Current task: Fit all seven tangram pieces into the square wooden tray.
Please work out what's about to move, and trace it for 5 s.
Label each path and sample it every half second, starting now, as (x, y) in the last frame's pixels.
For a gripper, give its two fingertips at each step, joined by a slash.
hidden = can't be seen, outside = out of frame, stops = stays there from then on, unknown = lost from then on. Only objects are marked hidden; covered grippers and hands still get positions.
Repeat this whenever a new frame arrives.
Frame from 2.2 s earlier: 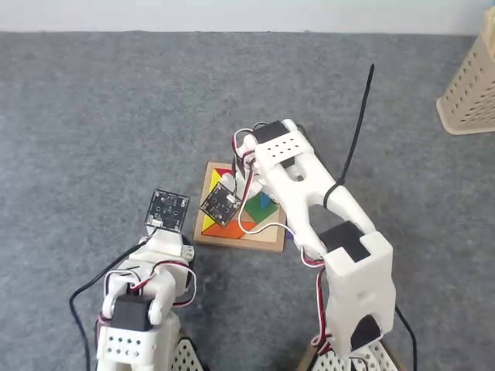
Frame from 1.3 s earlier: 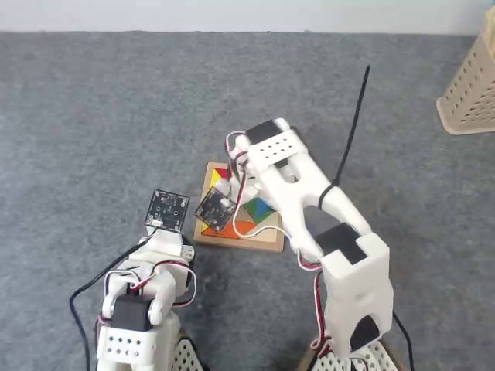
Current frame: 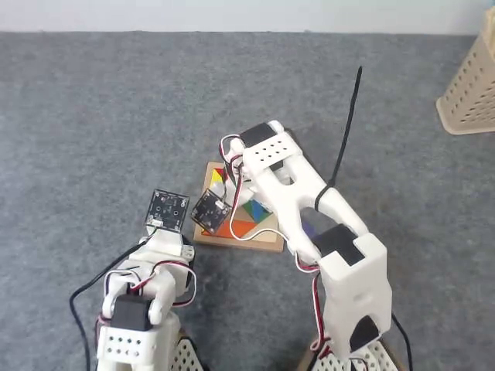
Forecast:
small blue triangle: (258, 209) (260, 206) (260, 206) (261, 206) (261, 206) hidden hidden hidden (272, 191) hidden (275, 191)
right gripper: (270, 209)/(252, 197) (277, 196)/(261, 189) (282, 180)/(284, 171) (287, 194)/(293, 190) (288, 203)/(293, 201) (268, 210)/(272, 207) (264, 213)/(268, 210) (269, 208)/(274, 205) (280, 201)/(285, 198) (274, 202)/(279, 199) (281, 199)/(285, 196)

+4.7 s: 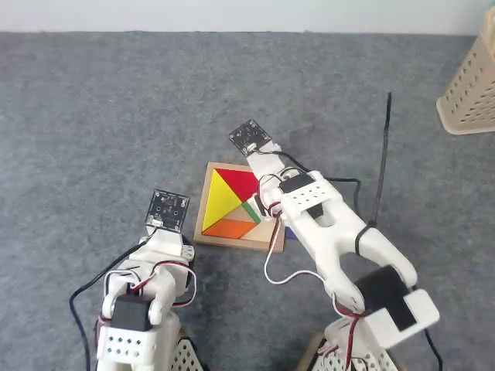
purple triangle: (299, 229) (299, 229) hidden hidden hidden hidden (331, 213) (349, 213) (344, 213) (308, 210) hidden
right gripper: (271, 202)/(276, 199) (287, 197)/(292, 194) (295, 227)/(299, 224) (296, 237)/(302, 232) (304, 229)/(315, 223) (312, 221)/(328, 214) (319, 213)/(341, 206) (339, 211)/(360, 206) (335, 209)/(354, 205) (292, 206)/(312, 201) (260, 206)/(280, 204)

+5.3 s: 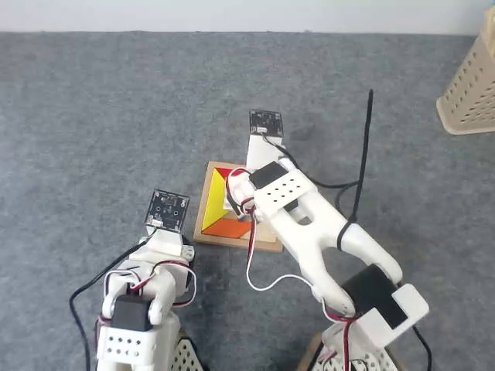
purple triangle: hidden (254, 213) (258, 213) (262, 213) (263, 222) (265, 230) stops
right gripper: (241, 206)/(261, 206) (244, 207)/(264, 207) (250, 207)/(270, 205) (257, 203)/(277, 199) (265, 210)/(282, 204) (270, 222)/(284, 216) (288, 217)/(299, 213) (306, 212)/(315, 209) (321, 207)/(328, 206) (328, 205)/(334, 204) (334, 202)/(340, 201)

